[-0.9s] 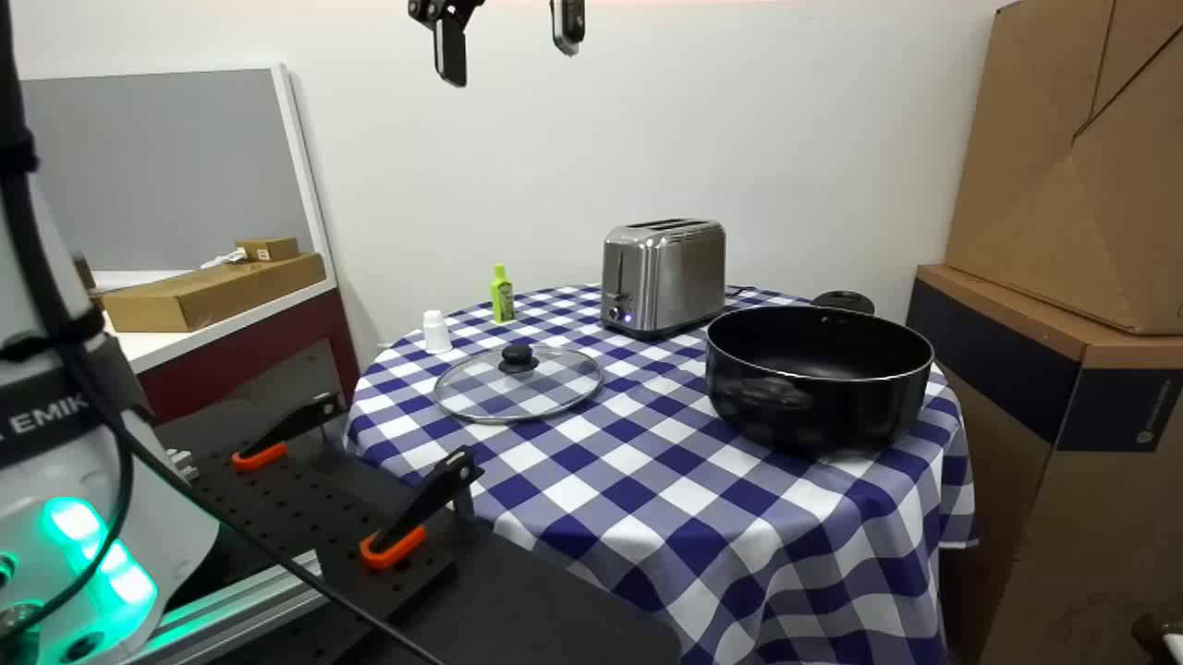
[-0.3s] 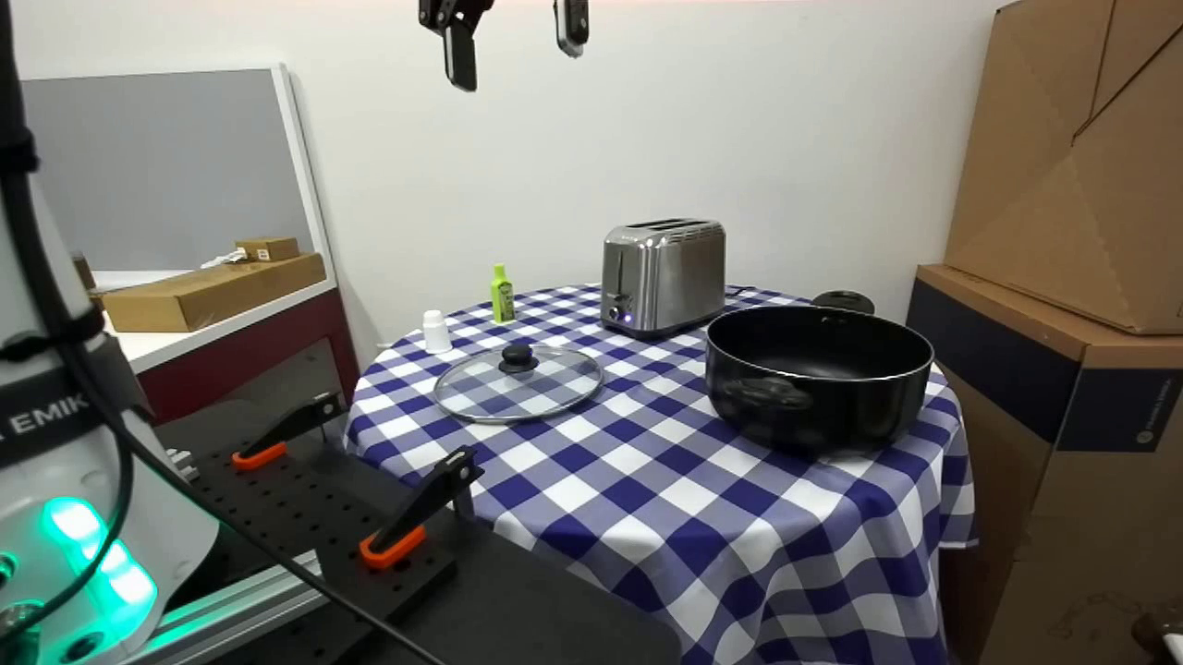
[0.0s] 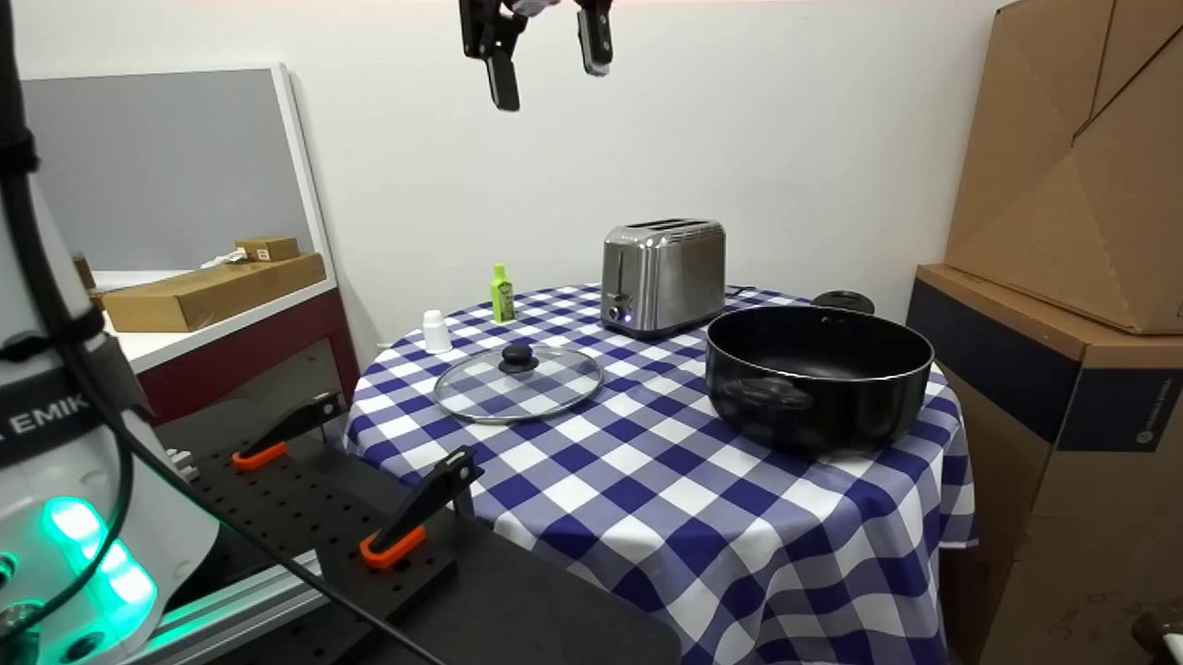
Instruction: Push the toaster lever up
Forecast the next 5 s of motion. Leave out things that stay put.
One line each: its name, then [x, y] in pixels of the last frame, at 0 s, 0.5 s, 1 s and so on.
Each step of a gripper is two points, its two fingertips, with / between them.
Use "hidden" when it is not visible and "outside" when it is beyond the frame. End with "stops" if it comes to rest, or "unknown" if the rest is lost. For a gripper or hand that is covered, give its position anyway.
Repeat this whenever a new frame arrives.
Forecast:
gripper: [602, 75]/[520, 111] [628, 155]/[560, 174] [643, 245]/[583, 253] [659, 294]/[605, 299] [654, 302]/[605, 308] [656, 305]/[610, 307] [662, 314]/[618, 315] [663, 319]/[619, 320] [665, 322]/[621, 324] [664, 320]/[621, 323] [672, 313]/[629, 318]

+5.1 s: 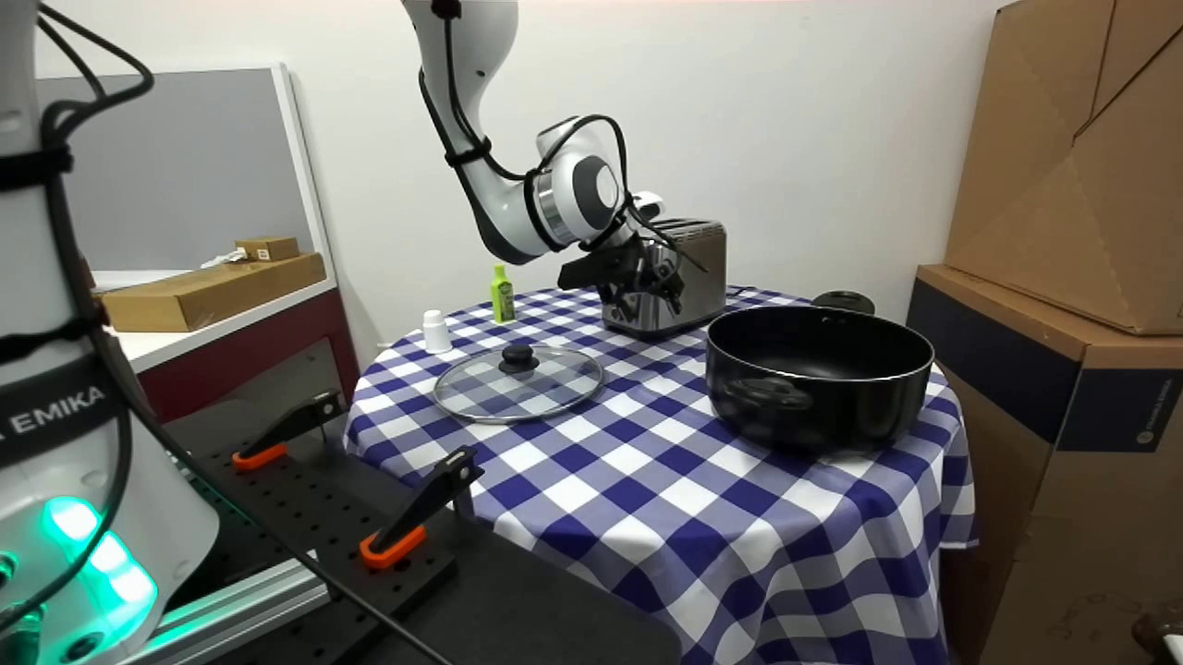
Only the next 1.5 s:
gripper: [673, 313]/[630, 318] [660, 328]/[614, 331] [659, 297]/[608, 299] [596, 268]/[550, 261]

